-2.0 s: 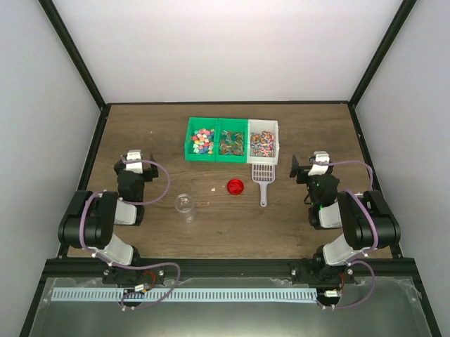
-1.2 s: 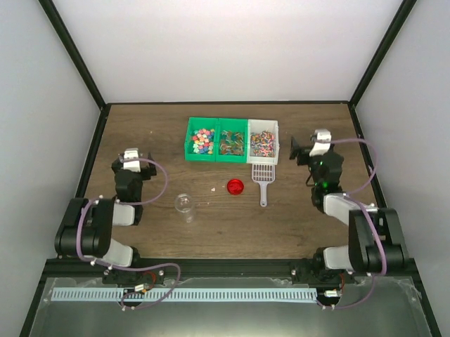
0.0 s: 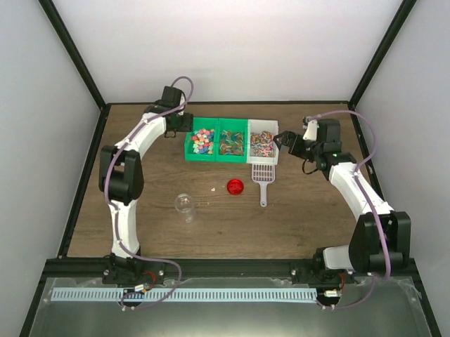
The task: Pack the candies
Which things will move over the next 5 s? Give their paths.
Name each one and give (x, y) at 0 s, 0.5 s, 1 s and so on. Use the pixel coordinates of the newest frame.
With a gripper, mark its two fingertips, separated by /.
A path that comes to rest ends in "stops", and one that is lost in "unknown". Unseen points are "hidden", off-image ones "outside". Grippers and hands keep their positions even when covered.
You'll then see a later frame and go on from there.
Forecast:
green bin of pastel candies: (201, 139) (201, 139) (197, 145) stops
green bin of wrapped lollipops: (231, 140) (231, 140) (227, 148) stops
white bin of swirl candies: (263, 142) (263, 142) (258, 150) stops
lavender slotted scoop: (263, 180) (263, 180) (258, 190) stops
clear plastic jar: (185, 208) (185, 208) (185, 208) (185, 208) (185, 208) (185, 208) (185, 208) (185, 208) (187, 207) (191, 203) (198, 198)
robot's left gripper: (176, 125)/(191, 125) (186, 137)/(189, 137) (182, 143)/(184, 143) (169, 146)/(188, 147) (156, 134)/(182, 130) (158, 186)/(182, 184) (162, 200)/(183, 199) (170, 199)/(184, 199) (176, 198)/(181, 198) (178, 199)/(178, 199) (184, 189)/(184, 189)
robot's right gripper: (274, 138)/(293, 145) (274, 142)/(291, 148) (274, 149)/(289, 154) (269, 152)/(286, 158) (246, 163)/(259, 162) (243, 165)/(255, 165) stops

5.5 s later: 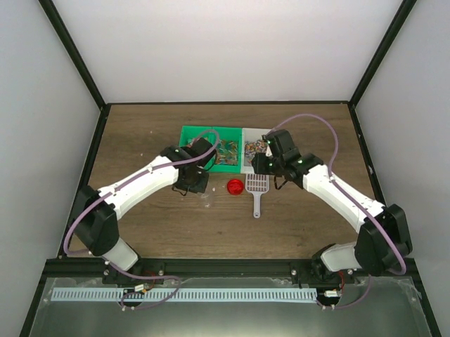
lavender slotted scoop: (257, 191) (257, 191) (257, 191) (257, 191) (257, 191) (256, 191) (254, 190) (256, 194) (259, 204) stops
robot's left gripper: (195, 187)/(195, 187) (190, 187)/(197, 188) (181, 163)/(207, 167) (191, 153)/(218, 154) (191, 154)/(219, 155) (189, 156)/(216, 158) (193, 155)/(220, 158) (215, 152)/(239, 152) (222, 154)/(246, 151) (222, 155)/(246, 152) (219, 160)/(243, 157)
robot's right gripper: (253, 162)/(263, 163) (252, 163)/(271, 164) (271, 178)/(279, 181) (257, 200)/(270, 205) (251, 204)/(260, 207) (256, 207)/(256, 207) (260, 205)/(260, 205) (265, 198)/(265, 198) (269, 191)/(270, 191) (258, 201)/(274, 204) (254, 219)/(269, 220)

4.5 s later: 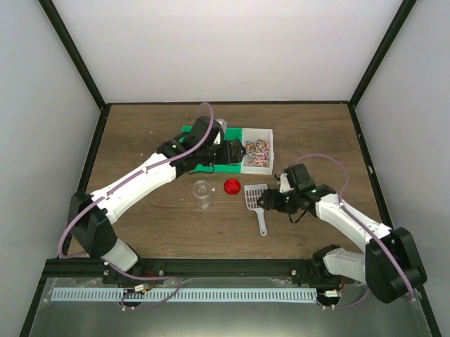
lavender slotted scoop: (258, 204) (258, 204) (262, 204) (262, 199) (261, 194) (258, 192) (258, 192) (250, 195) (243, 198) stops
red round lid: (232, 187) (232, 187) (232, 187) (232, 187) (232, 187) (232, 187) (232, 187) (227, 182) (223, 177) stops
robot's left gripper: (222, 155)/(246, 152) (219, 160)/(243, 157) (214, 161)/(238, 159) (222, 161)/(245, 159) (239, 165)/(258, 164) (251, 166)/(259, 166) (255, 167)/(255, 167) (256, 168)/(256, 168) (248, 166)/(259, 165) (238, 156)/(258, 154) (232, 151)/(252, 148)
robot's right gripper: (257, 203)/(274, 206) (254, 219)/(269, 220) (260, 216)/(267, 216) (262, 211)/(268, 211) (259, 205)/(265, 205) (257, 204)/(263, 204) (256, 205)/(262, 204) (251, 204)/(266, 202) (249, 203)/(267, 200) (247, 213)/(263, 210) (246, 218)/(262, 214)

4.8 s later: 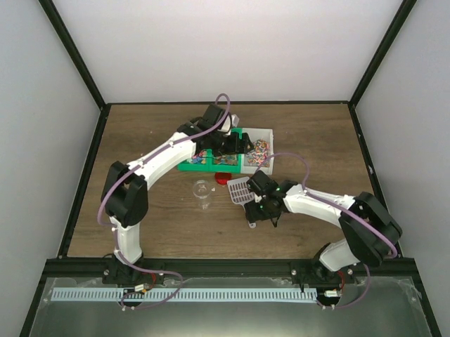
lavender slotted scoop: (243, 198) (243, 197) (247, 193) (249, 189) (249, 185) (250, 181) (251, 180) (253, 171) (256, 162) (257, 155) (256, 153)
robot's left gripper: (233, 151)/(253, 148) (229, 156)/(249, 153) (230, 158)/(251, 155) (237, 156)/(253, 154) (244, 160)/(256, 160) (240, 163)/(252, 162) (244, 165)/(245, 165) (244, 158)/(244, 158) (250, 147)/(250, 147) (249, 143)/(250, 142) (249, 139)/(249, 138)
robot's right gripper: (246, 217)/(263, 214) (247, 217)/(258, 214) (252, 213)/(257, 211) (254, 208)/(259, 206) (254, 202)/(259, 201) (255, 199)/(260, 198) (254, 200)/(261, 198) (257, 178)/(279, 181) (257, 172)/(268, 177) (259, 171)/(264, 174) (260, 171)/(264, 173)

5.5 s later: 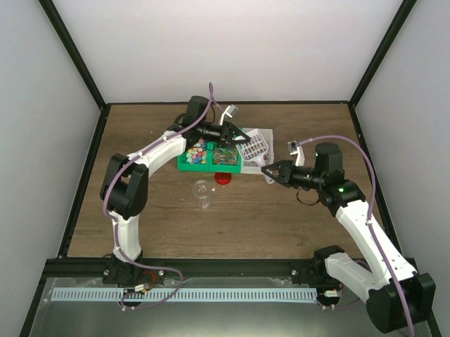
lavender slotted scoop: (256, 152) (256, 152) (256, 151) (256, 151) (256, 151) (256, 151) (255, 151) (255, 151) (261, 154) (268, 158) (264, 160)
robot's left gripper: (250, 141)/(250, 141) (250, 139)/(250, 139) (250, 139)/(250, 139) (250, 139)/(250, 139) (250, 140)/(250, 140) (250, 141)/(250, 140) (242, 143)/(251, 137) (211, 124)/(229, 121) (189, 133)/(214, 132) (182, 133)/(201, 131) (190, 133)/(208, 132)
robot's right gripper: (263, 169)/(265, 170) (263, 169)/(264, 170) (261, 170)/(262, 171) (262, 170)/(263, 171) (262, 169)/(263, 171) (263, 170)/(264, 171) (262, 169)/(263, 170) (261, 167)/(261, 168) (266, 154)/(267, 157) (269, 162)/(270, 165) (267, 162)/(267, 165)

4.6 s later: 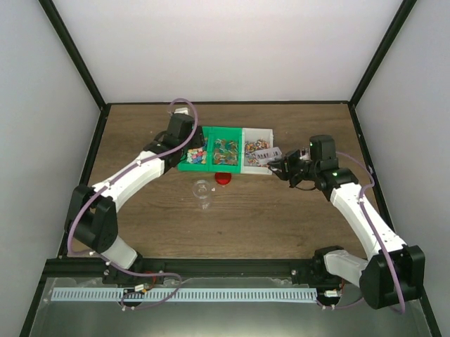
lavender slotted scoop: (269, 158) (264, 160) (259, 162) (257, 165) (257, 165) (257, 164) (256, 161) (255, 161) (255, 160) (256, 157) (257, 154)
robot's left gripper: (183, 134)/(202, 131) (191, 132)/(210, 132) (203, 133)/(217, 135) (200, 137)/(216, 139) (205, 145)/(217, 146) (208, 150)/(213, 150) stops
robot's right gripper: (269, 163)/(270, 166) (266, 162)/(266, 165) (260, 159)/(260, 162) (259, 163)/(260, 166) (259, 162)/(259, 165) (258, 161)/(258, 164) (258, 158)/(258, 161) (257, 159)/(257, 162) (256, 159)/(256, 161) (255, 157)/(256, 159) (256, 161)/(256, 163)

